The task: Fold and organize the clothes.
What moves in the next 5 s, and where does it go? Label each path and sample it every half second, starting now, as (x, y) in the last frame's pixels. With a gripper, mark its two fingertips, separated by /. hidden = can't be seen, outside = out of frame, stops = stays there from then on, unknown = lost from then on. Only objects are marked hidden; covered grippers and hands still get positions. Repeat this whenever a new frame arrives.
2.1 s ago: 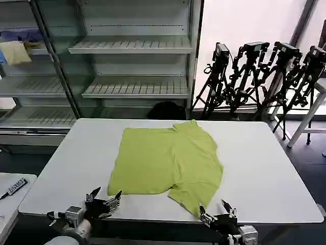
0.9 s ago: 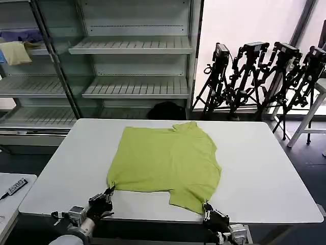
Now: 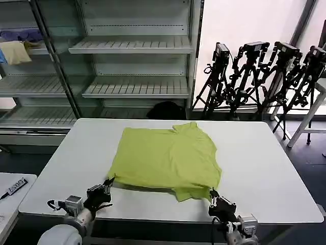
lime green T-shirt: (169, 160) (169, 153) (168, 151) (167, 149) (167, 149) (167, 149) (167, 149) (167, 150) (167, 150) (167, 151) (165, 158)
robot's left gripper: (114, 175)/(114, 175) (114, 164)/(114, 164) (117, 161)/(117, 161) (118, 160)/(118, 160) (111, 157)/(127, 161) (107, 153)/(123, 157) (107, 157)/(124, 160) (107, 160)/(123, 163) (115, 165)/(115, 165) (116, 168)/(116, 168) (112, 175)/(112, 175)
robot's right gripper: (208, 179)/(208, 179) (204, 161)/(204, 161) (201, 151)/(201, 151) (200, 144)/(200, 144) (193, 145)/(210, 142) (198, 150)/(215, 147) (206, 159)/(223, 157) (216, 166)/(217, 166) (216, 166)/(216, 166) (217, 167)/(217, 167) (216, 179)/(216, 179)

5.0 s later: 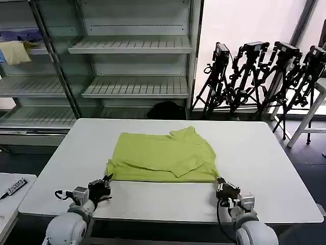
lime green T-shirt: (165, 158) (161, 171) (157, 178) stops
robot's left gripper: (112, 175)/(112, 175) (102, 187)/(102, 187) (88, 192)/(108, 196) (84, 191)/(103, 194) (81, 181)/(101, 183) (92, 150)/(111, 153) (105, 139)/(121, 143) (105, 141)/(120, 145) (105, 144)/(119, 147) (110, 146)/(116, 147) (113, 149)/(113, 149)
robot's right gripper: (216, 179)/(216, 179) (215, 196)/(215, 196) (203, 202)/(223, 198) (204, 201)/(225, 197) (207, 186)/(227, 184) (203, 154)/(222, 152) (192, 140)/(208, 138) (188, 137)/(204, 135) (184, 139)/(199, 137) (183, 140)/(197, 138) (185, 141)/(193, 140)

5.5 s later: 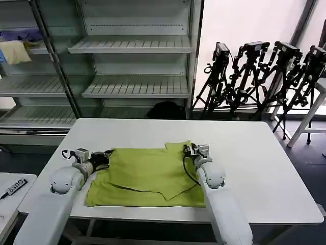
lime green T-shirt: (154, 178) (153, 177) (153, 177) (152, 177) (152, 181) (152, 185) (152, 186) stops
robot's left gripper: (113, 150)/(113, 150) (114, 150)/(114, 150) (111, 146)/(111, 146) (109, 148)/(109, 148) (107, 159)/(107, 159) (106, 166)/(107, 166) (107, 168)/(107, 168) (105, 169)/(109, 171) (98, 168)/(114, 174) (98, 162)/(114, 166) (87, 165)/(104, 166)
robot's right gripper: (187, 142)/(187, 142) (187, 139)/(187, 139) (188, 136)/(188, 136) (191, 144)/(191, 144) (192, 154)/(192, 154) (192, 162)/(192, 162) (192, 167)/(192, 167) (184, 172)/(201, 168) (187, 176)/(204, 171) (191, 171)/(209, 166) (193, 150)/(212, 147)

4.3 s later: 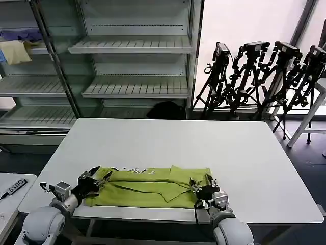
lime green T-shirt: (152, 188) (152, 188) (152, 188) (153, 188) (154, 188) (155, 188) (154, 188) (143, 186) (111, 181) (113, 181) (115, 181)
robot's left gripper: (98, 165)/(114, 170) (89, 161)/(106, 163) (89, 169)/(106, 169) (87, 174)/(105, 173) (95, 179)/(101, 179) (102, 181)/(103, 181) (106, 181)/(106, 181) (90, 173)/(90, 173) (47, 154)/(47, 154) (66, 150)/(66, 150) (114, 158)/(114, 158)
robot's right gripper: (189, 175)/(206, 170) (194, 157)/(213, 154) (194, 145)/(213, 141) (196, 143)/(215, 139) (197, 143)/(216, 139) (198, 144)/(217, 140) (199, 144)/(218, 140) (201, 144)/(220, 140) (201, 146)/(220, 142) (204, 148)/(223, 145) (203, 149)/(222, 145)

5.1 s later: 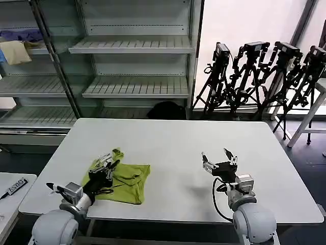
lime green T-shirt: (116, 181) (115, 181) (116, 182) (116, 182) (116, 182) (116, 182) (118, 182) (119, 182) (114, 181) (87, 168) (91, 164)
robot's left gripper: (119, 160)/(119, 160) (124, 164)/(142, 172) (135, 172)/(152, 179) (122, 159)/(139, 162) (80, 159)/(98, 159) (82, 169)/(99, 168) (92, 172)/(96, 172) (98, 174)/(98, 174) (92, 169)/(92, 169) (66, 148)/(66, 148) (88, 145)/(88, 145)
robot's right gripper: (203, 149)/(221, 145) (201, 150)/(220, 146) (201, 150)/(219, 146) (201, 149)/(219, 145) (198, 151)/(217, 146) (195, 154)/(213, 149) (195, 155)/(213, 150) (196, 154)/(214, 149) (199, 154)/(217, 149) (209, 156)/(227, 152) (216, 160)/(235, 157)

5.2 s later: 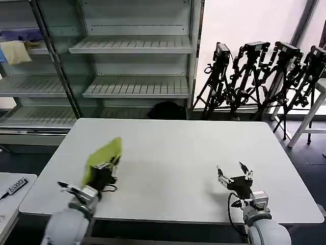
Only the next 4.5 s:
lime green T-shirt: (102, 164) (134, 168) (138, 175) stops
robot's left gripper: (119, 155)/(119, 155) (149, 158)/(165, 168) (159, 164)/(175, 174) (123, 147)/(141, 153) (88, 145)/(107, 147) (78, 149)/(97, 150) (75, 150)/(95, 150) (74, 149)/(94, 150) stops
robot's right gripper: (218, 162)/(237, 159) (211, 165)/(229, 161) (191, 168)/(208, 165) (163, 171)/(179, 170) (152, 179)/(169, 180) (160, 183)/(161, 183) (153, 180)/(169, 182) (157, 174)/(173, 177) (158, 174)/(163, 175) (159, 177)/(159, 177)

